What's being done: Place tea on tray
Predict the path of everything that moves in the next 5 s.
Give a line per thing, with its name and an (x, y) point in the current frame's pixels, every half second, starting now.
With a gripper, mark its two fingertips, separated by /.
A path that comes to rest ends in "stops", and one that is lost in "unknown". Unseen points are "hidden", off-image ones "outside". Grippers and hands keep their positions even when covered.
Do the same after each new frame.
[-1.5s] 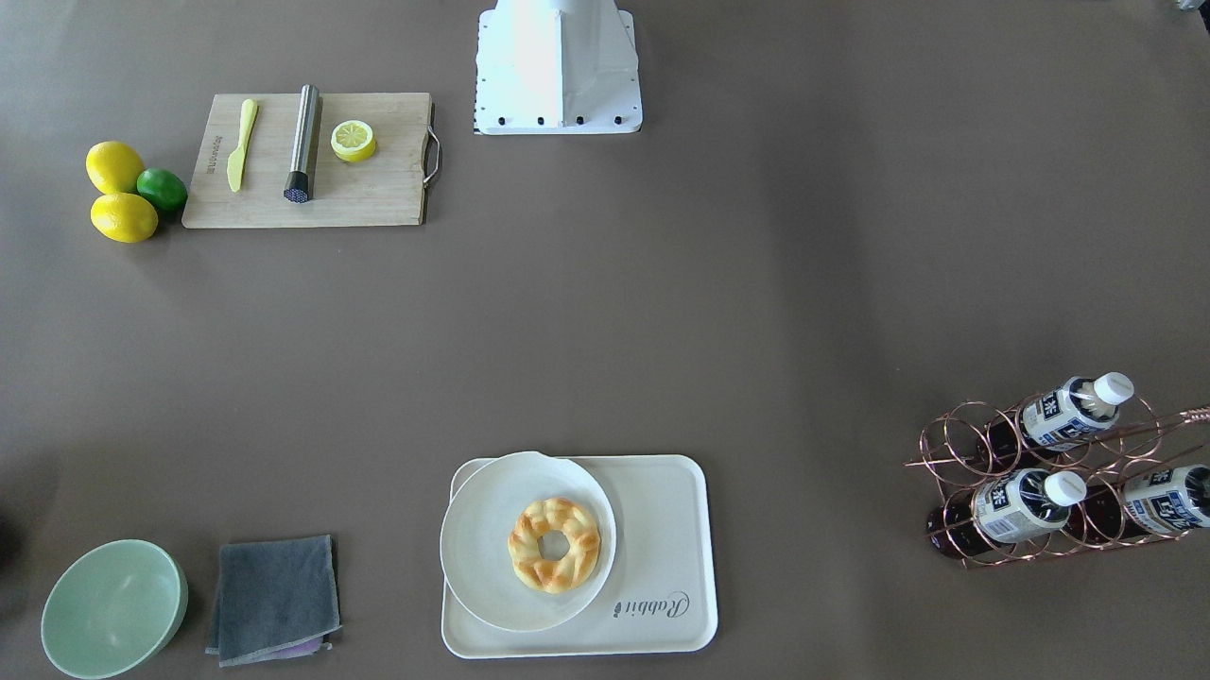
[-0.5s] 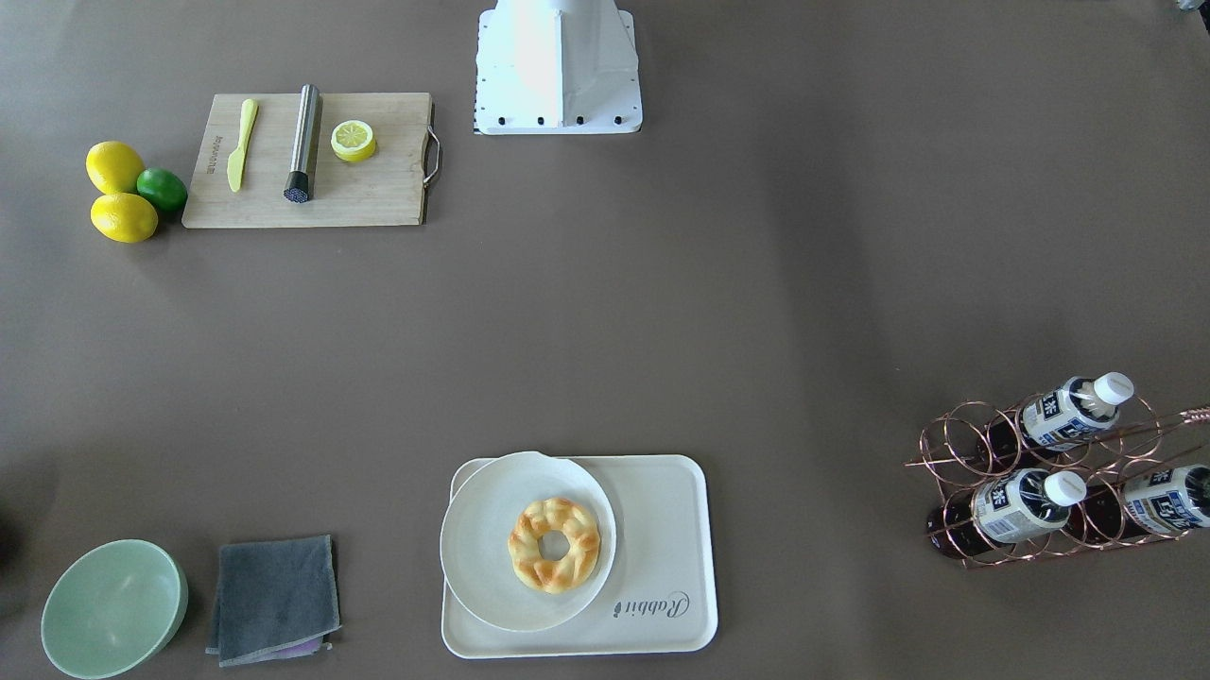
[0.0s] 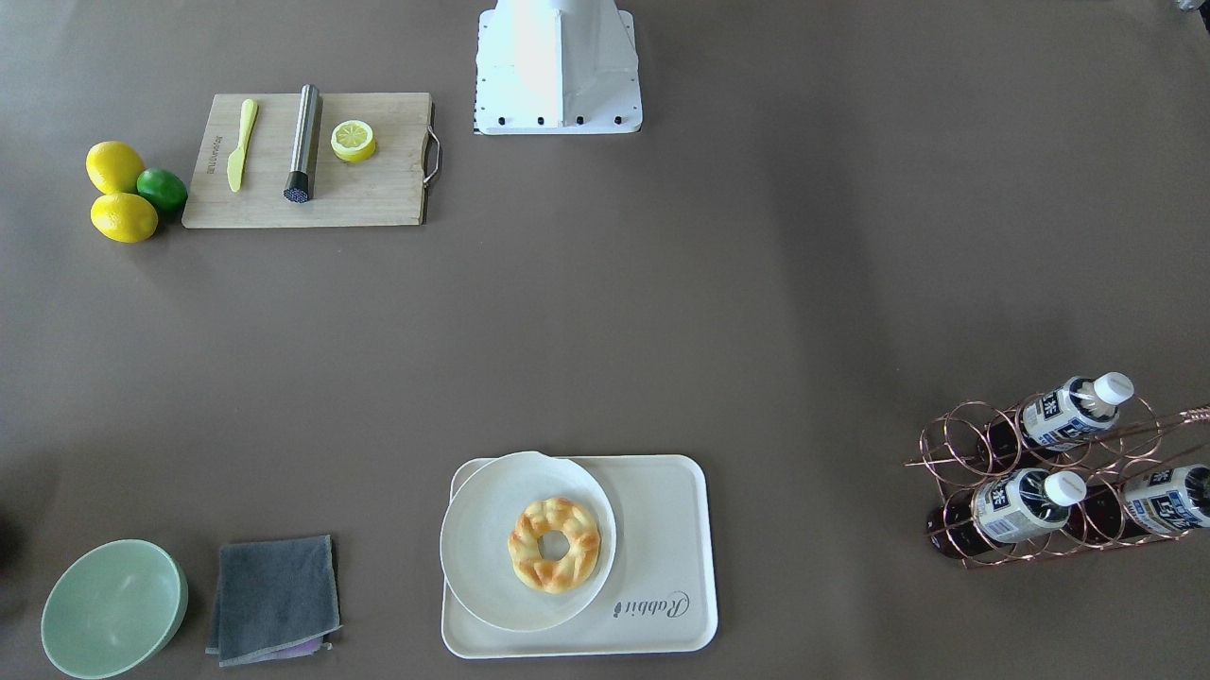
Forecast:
robot's left gripper: outside outside outside outside outside outside outside/(1191, 194) outside/(1142, 262) (1161, 337)/(1079, 329) (1138, 382)/(1059, 373) (1134, 401)/(1061, 392)

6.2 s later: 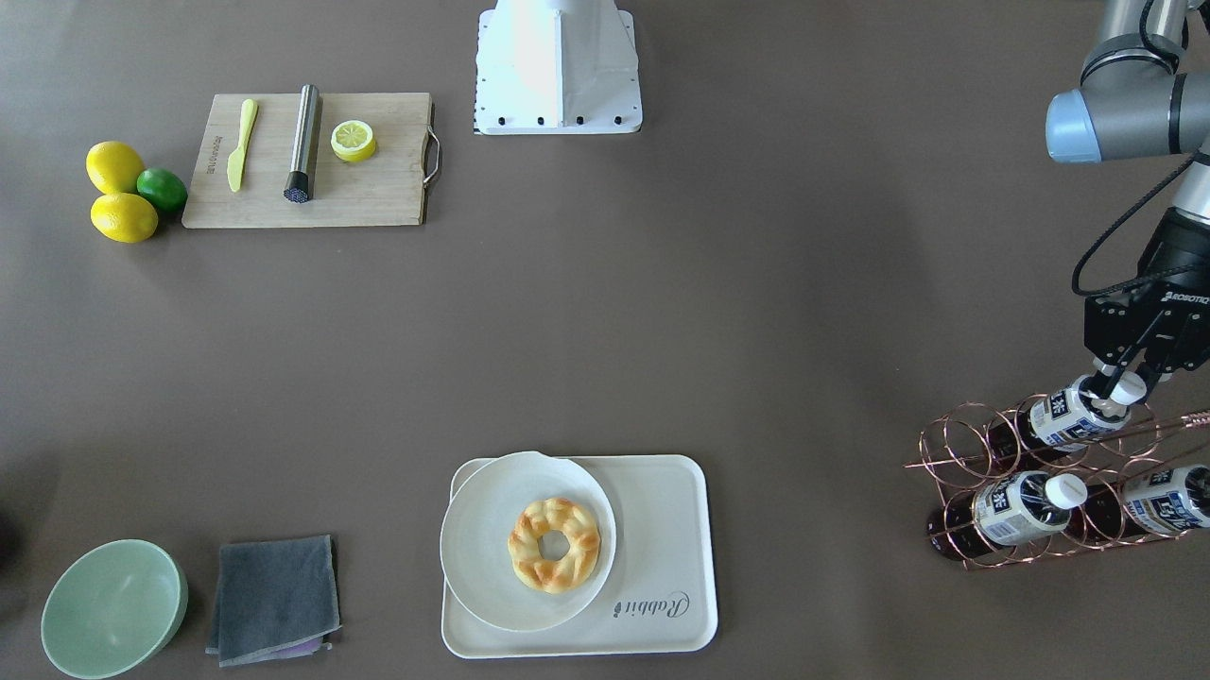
tea bottle with white cap: (1059, 421) (1097, 399) (1115, 375) (985, 339) (833, 305) (660, 274) (586, 269) (584, 274) (582, 280) stops
robot's left gripper: (1126, 402)/(1095, 398) (1188, 378)/(1153, 373) outside/(1195, 328) (1123, 287)/(1086, 282) (819, 255)/(785, 250) (632, 217)/(602, 213) (597, 228)/(569, 224) (589, 237)/(562, 233) (612, 238)/(548, 230) (679, 261)/(598, 248) (849, 308)/(763, 290)
robot's right gripper: outside outside outside outside outside outside outside outside outside (51, 194)/outside (313, 175)/(239, 188)

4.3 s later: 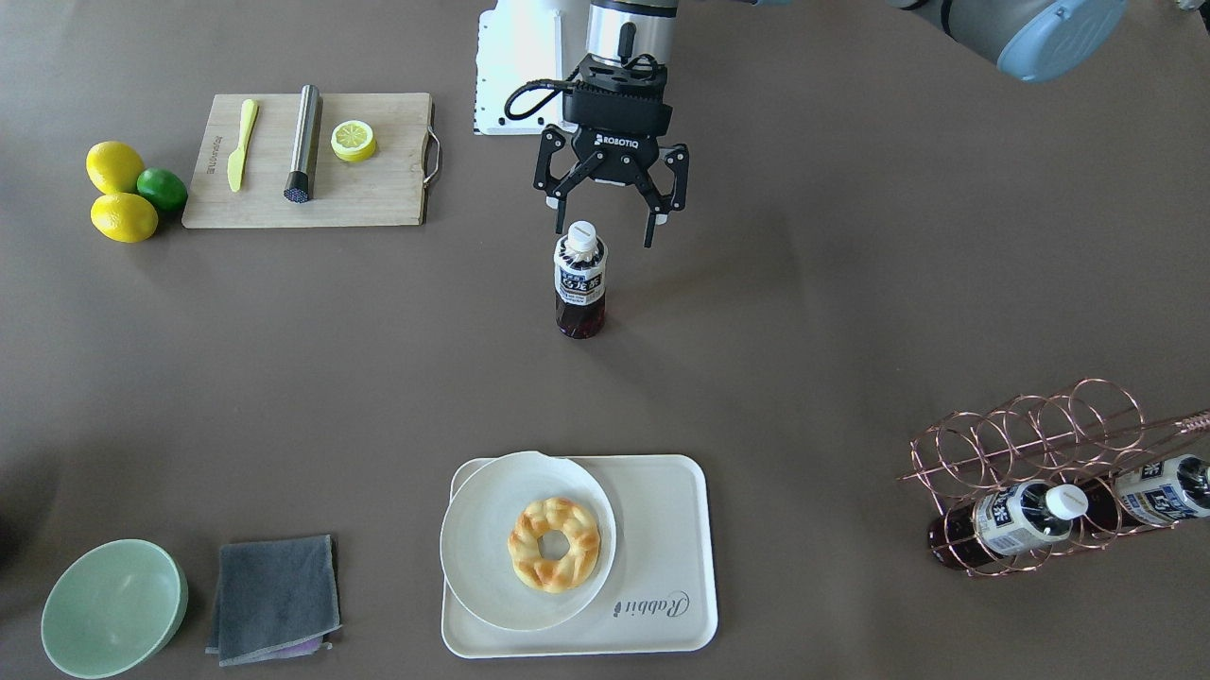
tea bottle with white cap: (580, 283) (580, 283) (580, 283) (580, 283) (580, 283) (580, 283) (580, 286) (579, 291) (579, 296) (636, 392) (668, 479)
robot's left gripper: (637, 242)/(558, 230) (780, 290)/(695, 275) (967, 328)/(877, 306) (1161, 296)/(1071, 273) outside outside outside outside outside outside outside
robot's right gripper: outside (203, 183)/(128, 200) (448, 161)/(373, 167) (598, 155)/(523, 161) (641, 213)/(568, 219) (621, 266)/(548, 274) (622, 248)/(558, 255) (605, 238)/(556, 243) (590, 247)/(562, 251) (635, 328)/(603, 333) (698, 445)/(664, 450)

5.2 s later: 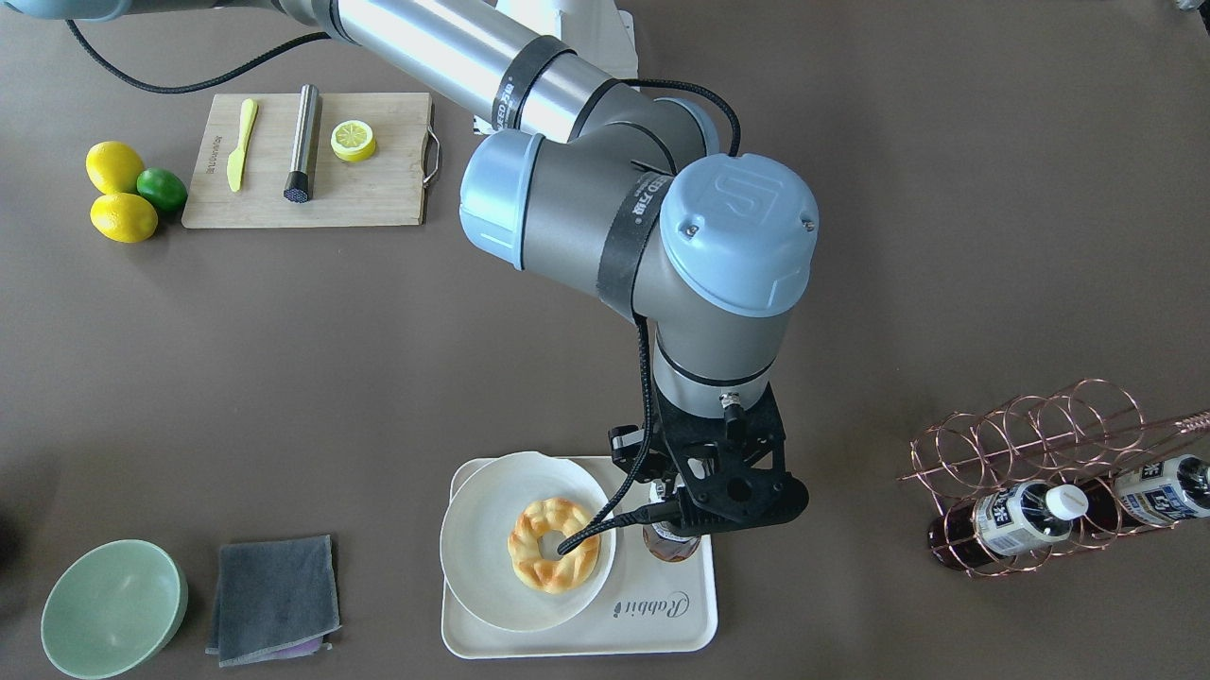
robot's right gripper: (691, 473)/(657, 478) (676, 488)/(643, 492) (694, 481)/(638, 488) (715, 466)/(624, 483) (524, 440)/(428, 471) (153, 475)/(42, 523) outside outside outside outside outside

